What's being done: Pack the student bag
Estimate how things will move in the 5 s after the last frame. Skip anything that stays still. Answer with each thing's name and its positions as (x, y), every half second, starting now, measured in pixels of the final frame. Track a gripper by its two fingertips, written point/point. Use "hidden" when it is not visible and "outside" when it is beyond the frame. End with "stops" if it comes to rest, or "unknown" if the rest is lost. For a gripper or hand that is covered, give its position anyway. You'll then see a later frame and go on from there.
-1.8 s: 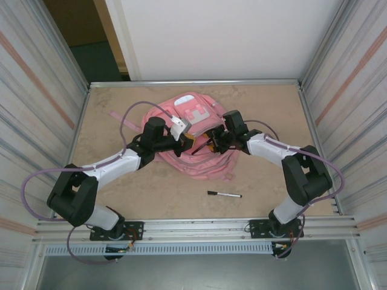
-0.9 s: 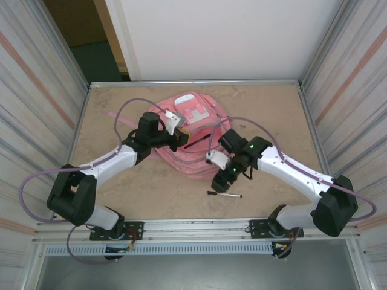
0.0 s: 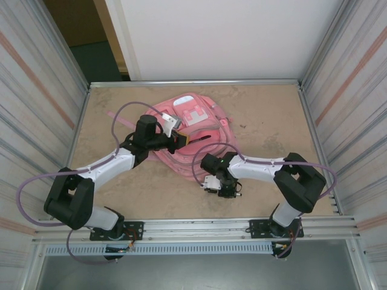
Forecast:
pink backpack: (190, 135) (190, 135) (190, 137) (190, 138) (190, 138) (190, 138) (189, 138) (181, 137) (174, 137) stops
white marker with black cap: (224, 193) (216, 182) hidden hidden hidden hidden hidden hidden hidden hidden hidden
robot's left gripper: (189, 134)/(189, 134) (189, 135)/(189, 135) (191, 134)/(191, 135) (190, 136)/(191, 136) (197, 147)/(200, 150) (167, 138)/(180, 142) (172, 144)/(178, 142) (171, 146)/(171, 146) (175, 149)/(175, 149) (177, 146)/(177, 146) (181, 146)/(181, 146)
robot's right gripper: (226, 196)/(226, 194) (215, 184)/(215, 183) (204, 150)/(204, 149) (203, 150)/(202, 138) (219, 138)/(239, 124) (228, 145)/(240, 149) (215, 145)/(225, 149) (210, 134)/(211, 135) (208, 118)/(219, 121) (187, 158)/(196, 161) (185, 152)/(193, 156)

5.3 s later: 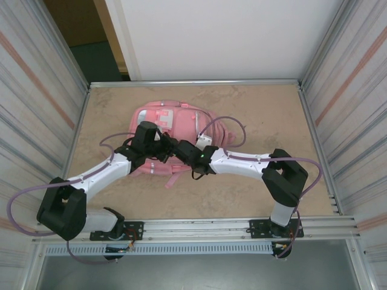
pink backpack: (177, 138) (177, 138) (180, 135) (180, 135) (180, 134) (178, 134) (175, 133) (172, 130) stops
robot's left gripper: (182, 142)/(182, 142) (174, 145)/(181, 137) (182, 144)/(183, 143) (181, 140)/(184, 138) (180, 145)/(185, 139) (180, 146)/(187, 140) (177, 144)/(178, 143) (170, 141)/(171, 141) (148, 131)/(156, 123) (157, 150)/(164, 143) (159, 144)/(159, 144)
robot's right gripper: (190, 155)/(195, 158) (190, 157)/(196, 160) (186, 158)/(195, 162) (190, 150)/(200, 154) (192, 152)/(197, 153) (197, 151)/(197, 151) (190, 155)/(191, 155) (201, 149)/(201, 149) (175, 154)/(176, 154) (168, 156)/(168, 156) (180, 153)/(180, 153)

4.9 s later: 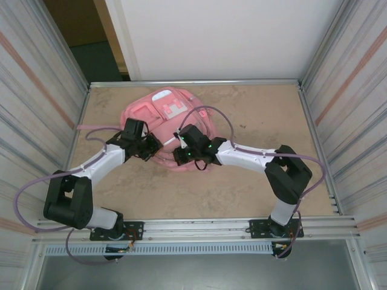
pink backpack: (171, 127) (175, 128) (175, 130) (175, 132) (178, 133) (184, 134) stops
robot's left gripper: (160, 144)/(161, 144) (157, 141)/(158, 141) (138, 142)/(145, 133) (155, 147)/(156, 147) (156, 137)/(157, 136) (145, 138)/(151, 131) (158, 142)/(158, 142) (158, 141)/(161, 139) (145, 140)/(154, 135) (129, 136)/(150, 139) (117, 141)/(139, 144)
robot's right gripper: (174, 156)/(174, 156) (187, 150)/(187, 150) (164, 154)/(164, 154) (164, 160)/(164, 160) (184, 154)/(184, 154) (165, 155)/(165, 155) (173, 158)/(173, 158) (181, 152)/(184, 152) (204, 137)/(219, 136) (259, 134)/(281, 140) (271, 146)/(292, 152)

